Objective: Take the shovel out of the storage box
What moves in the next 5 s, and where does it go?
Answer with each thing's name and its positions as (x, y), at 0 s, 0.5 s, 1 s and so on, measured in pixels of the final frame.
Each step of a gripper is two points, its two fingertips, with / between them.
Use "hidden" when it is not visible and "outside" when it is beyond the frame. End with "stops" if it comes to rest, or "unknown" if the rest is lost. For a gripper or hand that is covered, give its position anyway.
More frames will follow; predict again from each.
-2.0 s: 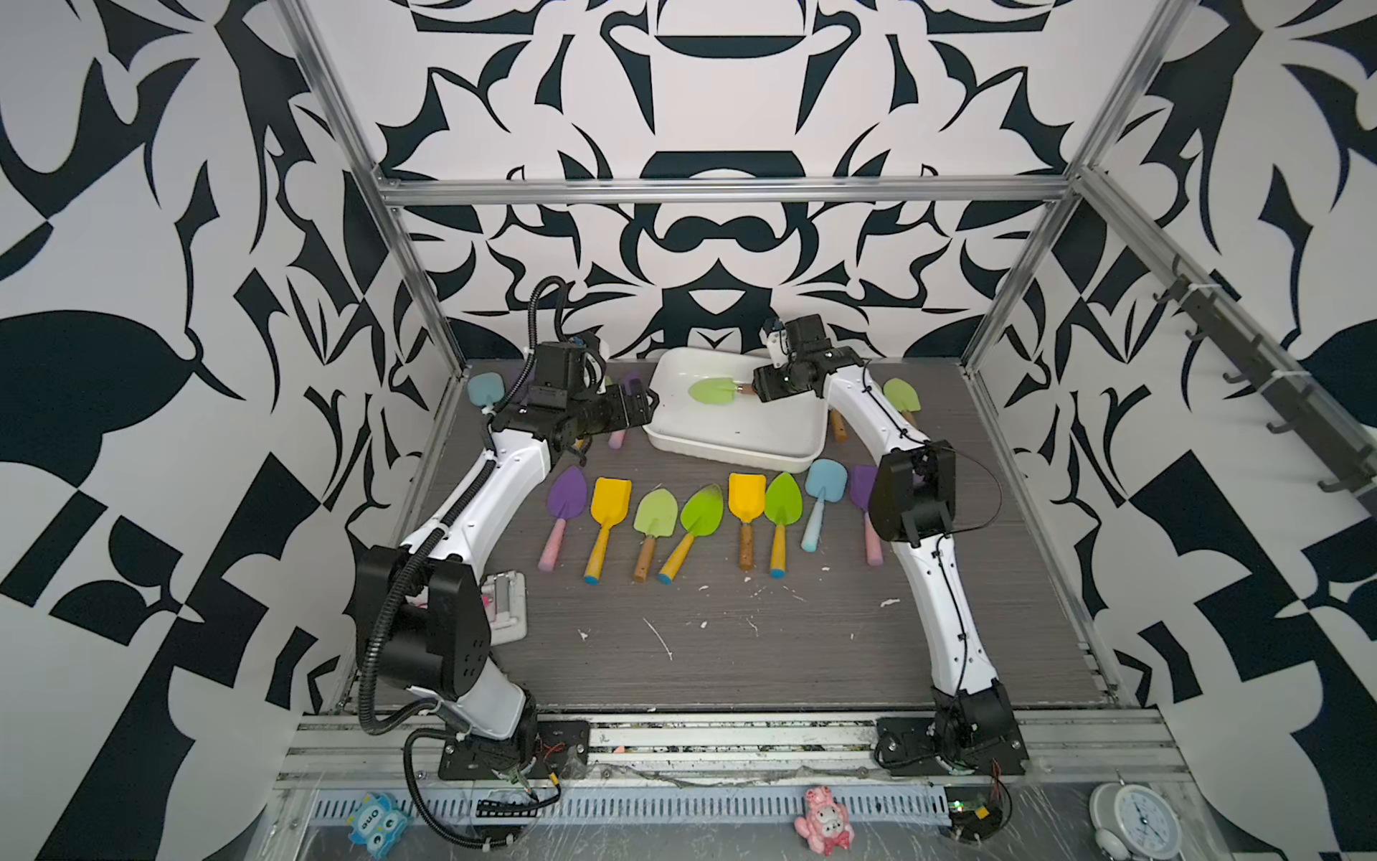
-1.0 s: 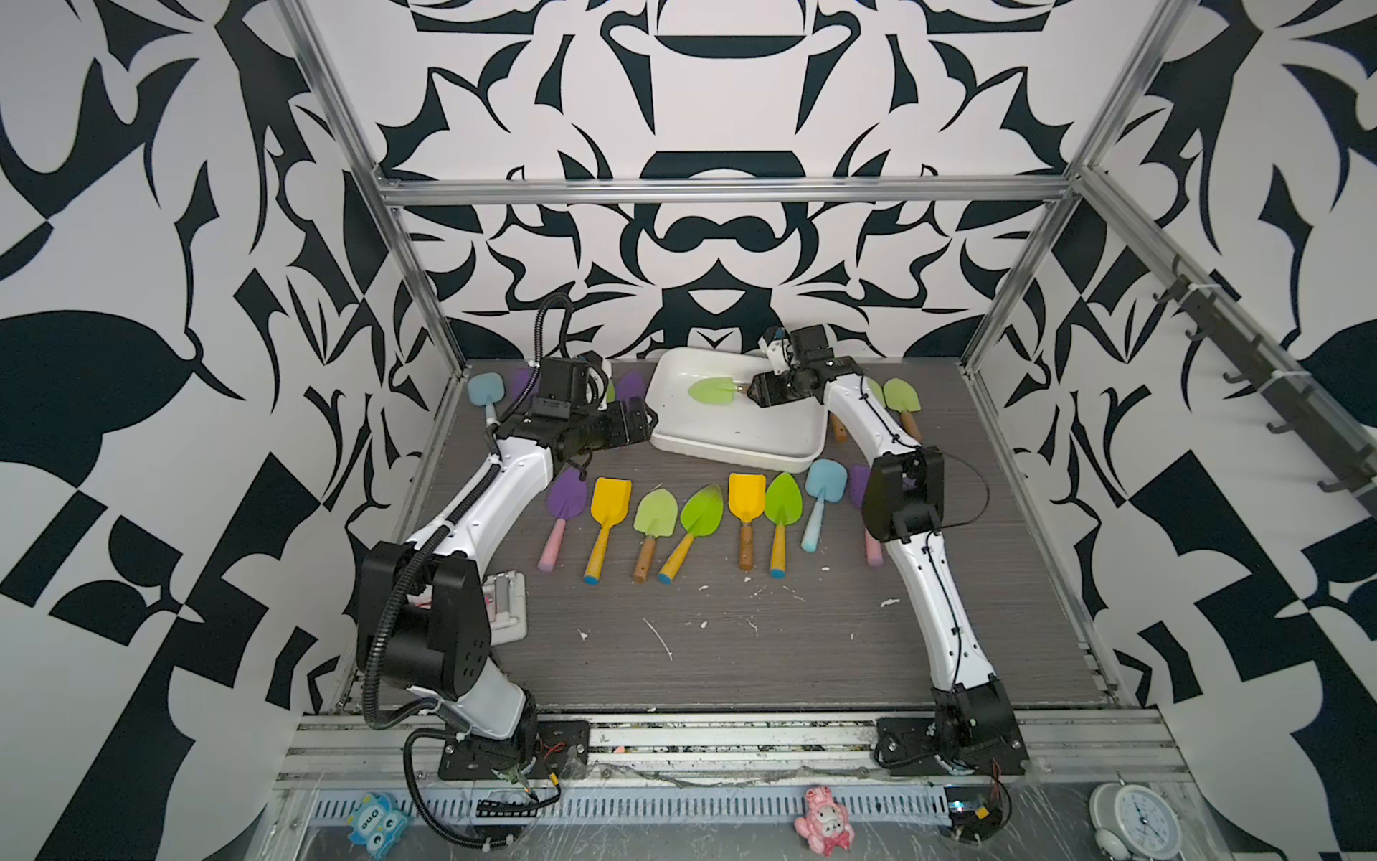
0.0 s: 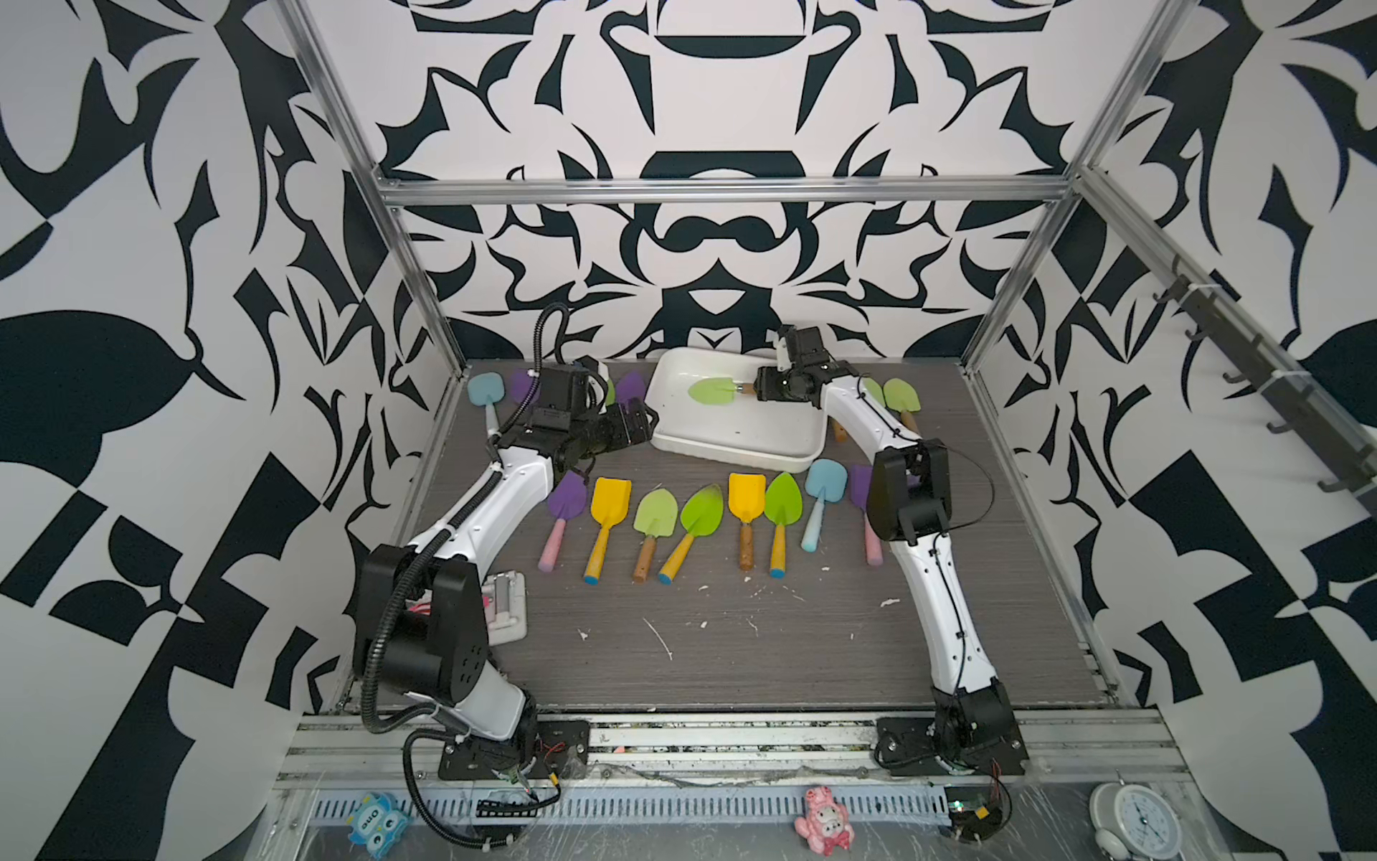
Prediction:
light green shovel with wooden handle: (725, 390) (713, 388) (699, 399) (695, 411) (697, 414) (700, 411) (713, 379) (729, 351) (732, 370) (728, 355) (738, 343)
robot's left gripper: (614, 430)/(656, 417) (627, 438)/(665, 419) (632, 432)/(669, 414) (633, 434)/(669, 417) (634, 435)/(672, 418) (630, 397)/(668, 378) (638, 375)/(672, 347) (688, 353)/(710, 323) (720, 333)/(722, 330) (716, 307)/(717, 305) (727, 298)/(727, 296)
robot's right gripper: (756, 385)/(782, 386) (749, 377)/(772, 383) (733, 401)/(747, 405) (720, 417)/(739, 418) (703, 420)/(723, 412) (707, 424)/(714, 419) (731, 390)/(739, 384) (743, 387)/(751, 382) (743, 400)/(752, 396) (774, 360)/(789, 362) (745, 373)/(752, 376)

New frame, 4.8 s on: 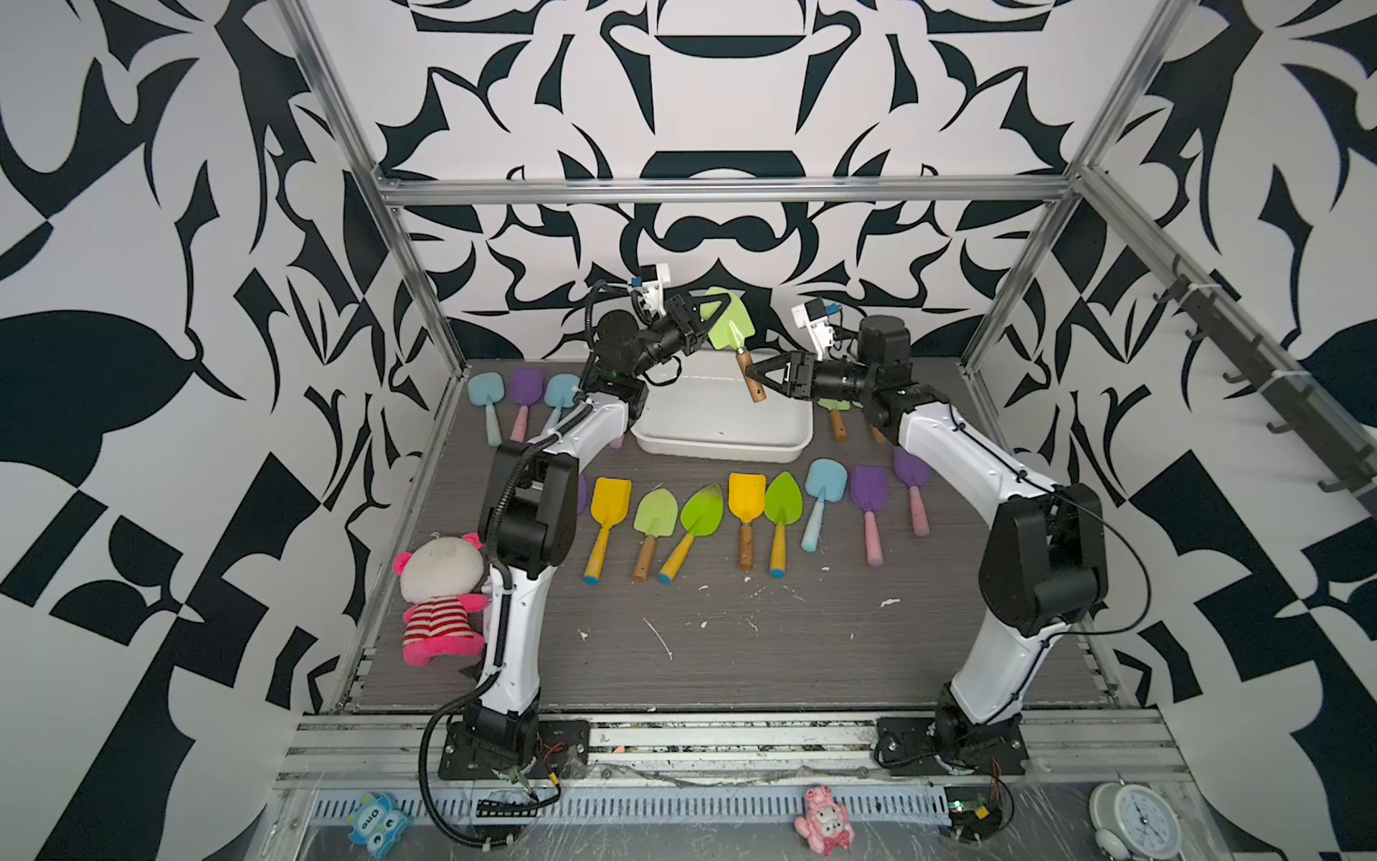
light green shovel with wooden handle: (736, 342) (740, 344) (768, 347) hidden hidden hidden (960, 484) stops
robot's left gripper: (726, 297)/(727, 295) (732, 298)/(732, 296) (714, 333)/(717, 311) (611, 323)/(655, 310) (577, 398)/(633, 399) (587, 410)/(644, 414) (583, 413)/(641, 417) (583, 412)/(640, 417) (575, 405)/(635, 411) (559, 405)/(622, 411) (489, 459)/(562, 457)
robot's right gripper: (748, 370)/(757, 374) (738, 381)/(744, 384) (765, 387)/(772, 387) (946, 479)/(960, 477) (981, 504)/(995, 500) (981, 508)/(993, 503) (972, 511)/(982, 505) (958, 520)/(979, 511) (968, 509)/(1003, 500) (994, 444)/(1053, 454) (987, 424)/(1064, 436)

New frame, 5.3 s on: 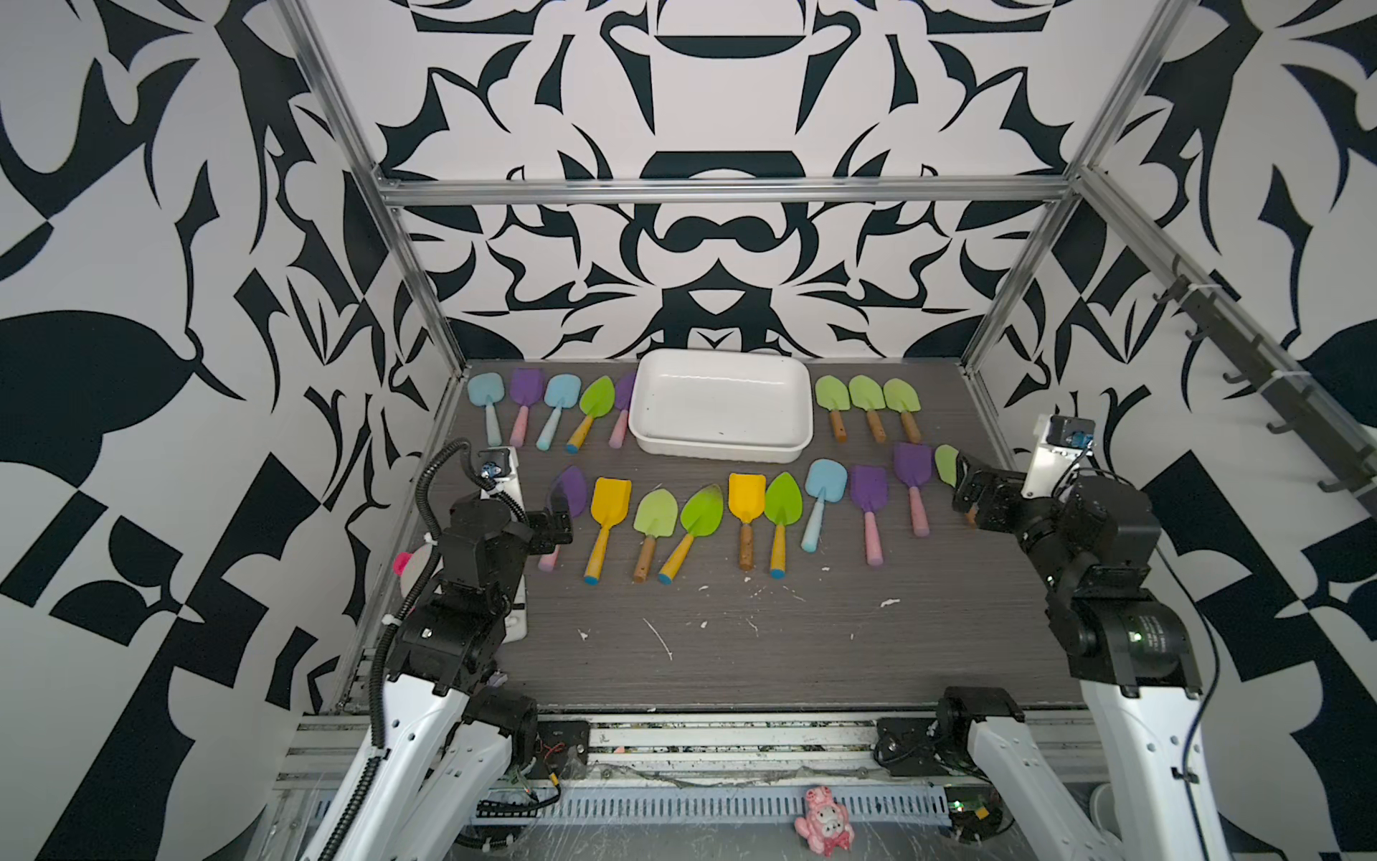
robot's left gripper: (491, 487)/(560, 484) (507, 501)/(568, 500) (529, 474)/(584, 477) (534, 477)/(589, 485) (540, 490)/(592, 498) (543, 483)/(594, 493) (552, 486)/(601, 498) (552, 486)/(600, 498) (546, 487)/(596, 496) (534, 486)/(585, 489) (533, 486)/(584, 489)
robot's right gripper: (960, 453)/(1032, 463) (944, 485)/(1013, 492) (902, 499)/(959, 505) (903, 493)/(959, 501) (891, 507)/(945, 514) (890, 498)/(944, 507) (858, 498)/(909, 494) (872, 494)/(925, 496) stops

